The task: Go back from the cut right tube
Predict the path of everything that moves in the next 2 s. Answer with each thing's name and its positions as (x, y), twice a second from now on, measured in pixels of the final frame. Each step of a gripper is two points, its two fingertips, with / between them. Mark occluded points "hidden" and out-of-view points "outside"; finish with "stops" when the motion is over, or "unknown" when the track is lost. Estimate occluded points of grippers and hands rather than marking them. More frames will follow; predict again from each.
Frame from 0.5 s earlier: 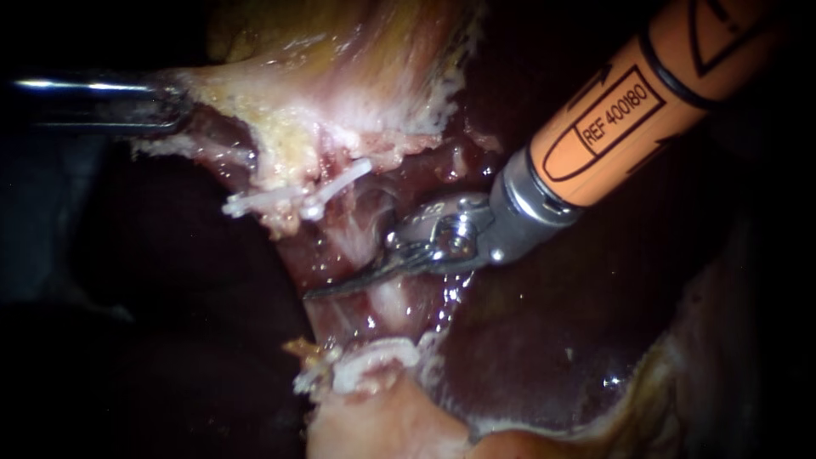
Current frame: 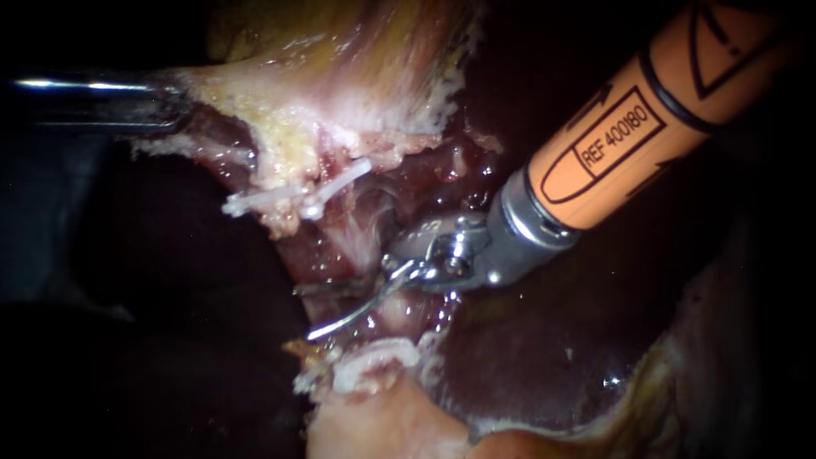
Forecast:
yellowish gallbladder: (334, 87) (334, 87) (334, 87) (344, 85) (362, 84)
left gripper: (190, 92)/(185, 120) (190, 92)/(185, 120) (190, 92)/(185, 120) (207, 92)/(202, 118) (250, 96)/(245, 123)
right gripper: (297, 291)/(307, 337) (335, 284)/(345, 353) (455, 241)/(464, 321) (492, 226)/(499, 307) (506, 221)/(513, 301)

